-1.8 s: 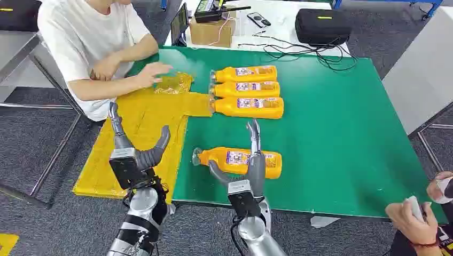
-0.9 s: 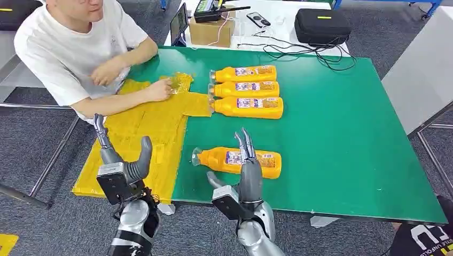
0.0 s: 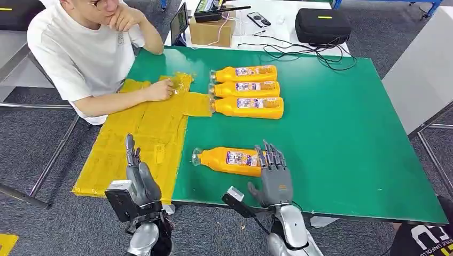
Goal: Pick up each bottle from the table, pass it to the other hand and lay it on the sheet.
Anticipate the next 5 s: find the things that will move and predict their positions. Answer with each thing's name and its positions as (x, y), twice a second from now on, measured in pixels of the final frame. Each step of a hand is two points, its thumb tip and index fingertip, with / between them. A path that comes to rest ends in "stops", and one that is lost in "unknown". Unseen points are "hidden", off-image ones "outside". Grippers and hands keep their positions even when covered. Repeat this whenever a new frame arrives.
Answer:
orange detergent bottle: (239, 161) (239, 161) (239, 161) (238, 159) (238, 156) (237, 154) (229, 151) (240, 146) (250, 146) (198, 173) (180, 182)
left robot hand: (142, 163)/(130, 135) (148, 164)/(135, 136) (149, 164)/(136, 135) (156, 164)/(144, 134) (169, 162)/(158, 132) (171, 162)/(164, 133) (165, 161)/(161, 130) (153, 166)/(147, 137) (178, 187)/(164, 153) (219, 208)/(188, 170) (207, 212)/(189, 158)
right robot hand: (250, 185)/(257, 146) (259, 187)/(260, 149) (259, 185)/(260, 148) (256, 179)/(258, 144) (249, 170)/(253, 138) (247, 167)/(252, 140) (244, 170)/(248, 143) (243, 175)/(258, 152) (239, 180)/(265, 159) (211, 204)/(220, 170) (199, 209)/(200, 175)
human hand on the left: (172, 87)/(175, 83) (172, 87)/(174, 83) (172, 87)/(175, 83) (171, 88)/(174, 83) (170, 88)/(173, 84) (171, 88)/(174, 84) (171, 88)/(174, 84) (173, 83)/(178, 82) (174, 77)/(179, 77) (175, 74)/(179, 74) (175, 74)/(178, 74)
human hand on the right: (115, 8)/(110, 23) (113, 8)/(108, 19) (115, 9)/(111, 20) (115, 10)/(111, 21) (116, 11)/(111, 22) (119, 9)/(115, 19) (117, 6)/(114, 14) (116, 3)/(113, 9) (116, 2)/(114, 7) (114, 2)/(111, 8) (115, 4)/(107, 9)

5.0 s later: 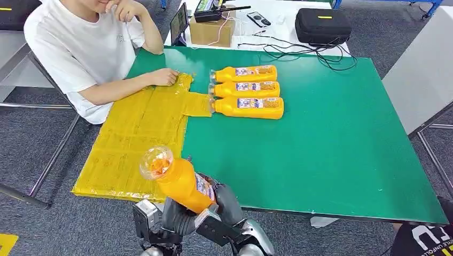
orange detergent bottle: (180, 182) (172, 185) (177, 178) (176, 168) (174, 142) (172, 141) (171, 146) (170, 145) (169, 143) (147, 105) (145, 92)
orange detergent bottle: (248, 107) (248, 107) (248, 107) (248, 107) (248, 107) (262, 124) (275, 143) (270, 156) (265, 169) stops
left robot hand: (207, 212)/(189, 158) (199, 202)/(194, 168) (203, 193)/(191, 168) (202, 180)/(185, 160) (177, 152)/(168, 129) (171, 152)/(169, 127) (170, 154)/(172, 127) (172, 136)/(171, 110) (174, 119)/(169, 93) (181, 146)/(164, 110) (188, 178)/(163, 134)
right robot hand: (199, 209)/(200, 175) (197, 216)/(197, 178) (195, 220)/(196, 172) (195, 214)/(201, 173) (211, 225)/(206, 180) (215, 227)/(210, 183) (216, 227)/(214, 185) (216, 232)/(218, 185) (216, 236)/(222, 184) (237, 244)/(239, 194) (274, 228)/(269, 185)
human hand on the left: (175, 74)/(178, 74) (173, 74)/(178, 73) (173, 74)/(178, 73) (173, 74)/(178, 73) (198, 74)/(207, 73) (231, 102)/(243, 103) (250, 130)/(262, 134) (198, 127)/(204, 136) (146, 124)/(146, 139) (128, 91)/(127, 98) (118, 62)/(121, 66)
human hand on the right: (115, 4)/(107, 9) (118, 6)/(118, 16) (118, 6)/(118, 17) (118, 6)/(118, 16) (125, 3)/(124, 12) (139, 4)/(137, 14) (148, 6)/(146, 17) (137, 6)/(134, 16) (125, 6)/(122, 16) stops

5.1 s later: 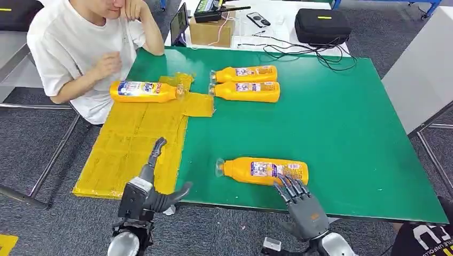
orange detergent bottle: (264, 172) (264, 169) (263, 168) (263, 162) (263, 156) (270, 140) (251, 138) (203, 169) (189, 183) (180, 176) (167, 164)
left robot hand: (190, 185)/(163, 139) (193, 184)/(167, 138) (195, 183)/(168, 137) (195, 183)/(168, 136) (195, 179)/(168, 133) (193, 173)/(164, 132) (204, 187)/(173, 143) (222, 213)/(197, 155) (220, 209)/(204, 149) (208, 197)/(197, 148) (184, 182)/(178, 142)
right robot hand: (281, 224)/(275, 183) (282, 194)/(276, 155) (280, 185)/(277, 147) (277, 180)/(278, 148) (276, 174)/(279, 146) (270, 165)/(287, 141) (243, 173)/(270, 144) (212, 200)/(223, 162) (210, 212)/(207, 168) (207, 215)/(202, 166) (201, 217)/(199, 168)
human hand on the right: (124, 7)/(122, 16) (122, 8)/(123, 20) (120, 8)/(123, 21) (124, 8)/(127, 20) (125, 9)/(128, 21) (117, 8)/(117, 19) (115, 6)/(111, 15) (118, 7)/(115, 17) (112, 13)/(108, 25) (108, 16)/(101, 29) outside

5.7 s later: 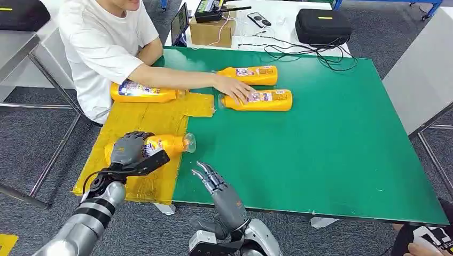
orange detergent bottle: (149, 148) (157, 144) (157, 144) (156, 144) (149, 126) (142, 107) stops
orange detergent bottle: (257, 100) (256, 173) (256, 175) (256, 171) (256, 171) (255, 171) (255, 164) (255, 156) (259, 143) (264, 124) (250, 131)
orange detergent bottle: (246, 76) (246, 76) (246, 76) (246, 76) (246, 76) (246, 76) (246, 76) (246, 77) (251, 88) (261, 107) (244, 163)
left robot hand: (150, 160)/(151, 134) (157, 160)/(163, 132) (167, 163)/(170, 124) (179, 144)/(163, 107) (166, 145)/(140, 103) (153, 147)/(118, 100) (156, 147)/(121, 101) (160, 146)/(124, 102) (171, 158)/(139, 114) (188, 183)/(165, 137) (205, 207)/(189, 152)
right robot hand: (193, 219)/(193, 171) (191, 218)/(191, 168) (194, 214)/(190, 164) (193, 216)/(196, 168) (224, 207)/(230, 164) (254, 198)/(263, 160) (258, 184)/(265, 148) (261, 172)/(267, 139) (259, 162)/(272, 138) (256, 151)/(281, 129) (247, 159)/(270, 131)
human hand on the left: (242, 88)/(256, 91) (242, 151)/(256, 158) (159, 59)/(166, 63) (120, 134)/(119, 153) (110, 105)/(104, 108) (101, 75)/(88, 63) (163, 66)/(163, 59) (220, 60)/(231, 60) (240, 74)/(251, 78) (244, 92)/(253, 99) (244, 144)/(253, 150)

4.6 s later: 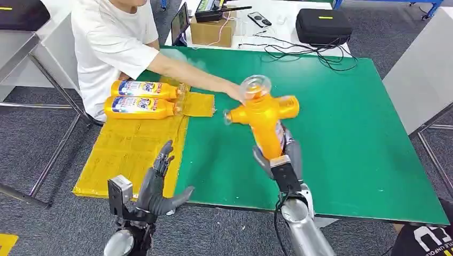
orange detergent bottle: (265, 120) (230, 143) (167, 179) (162, 175) (168, 165) (177, 137) (163, 130) (158, 133) (157, 137) (151, 137) (144, 134)
orange detergent bottle: (263, 111) (245, 165) (246, 170) stops
left robot hand: (192, 188)/(171, 141) (206, 206)/(189, 150) (205, 200)/(188, 144) (203, 194)/(186, 143) (210, 190)/(188, 144) (188, 156)/(177, 119) (161, 146)/(156, 117) (156, 150)/(154, 119) (157, 156)/(157, 121) (159, 145)/(150, 110) (163, 124)/(137, 90)
right robot hand: (256, 149)/(283, 127) (236, 171)/(250, 139) (197, 207)/(186, 160) (187, 208)/(179, 154) (178, 213)/(184, 144) (209, 202)/(206, 140) (220, 195)/(214, 139) (226, 194)/(220, 137) (233, 194)/(227, 135) (223, 198)/(225, 139) (204, 204)/(218, 148)
human hand on the left: (245, 95)/(253, 103) (245, 144)/(254, 150) (197, 106)/(205, 112) (123, 50)/(127, 54) outside outside outside outside outside outside (105, 126)/(105, 144)

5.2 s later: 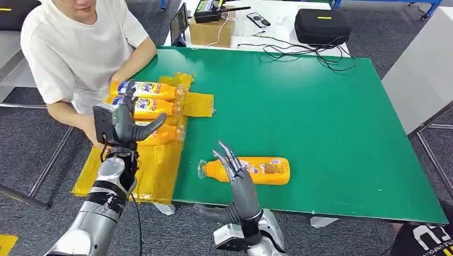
orange detergent bottle: (142, 133) (137, 129) (133, 126) stops
orange detergent bottle: (246, 170) (246, 169) (246, 168) (246, 168) (246, 169) (245, 168) (241, 166) (238, 162) (237, 158) (265, 140) (308, 117)
left robot hand: (164, 115)/(132, 81) (150, 122)/(113, 90) (135, 129)/(93, 100) (132, 131)/(89, 101) (137, 130)/(95, 99) (142, 129)/(102, 96) (152, 129)/(115, 94) (159, 130)/(125, 93) (157, 130)/(125, 96) (162, 151)/(134, 115) (171, 181)/(147, 141)
right robot hand: (196, 206)/(214, 151) (227, 210)/(238, 162) (257, 214)/(262, 172) (268, 211)/(269, 173) (265, 205)/(265, 167) (263, 198)/(261, 160) (260, 189)/(261, 150) (258, 181)/(261, 144) (258, 179)/(260, 148) (273, 167)/(286, 143) (296, 151)/(324, 132)

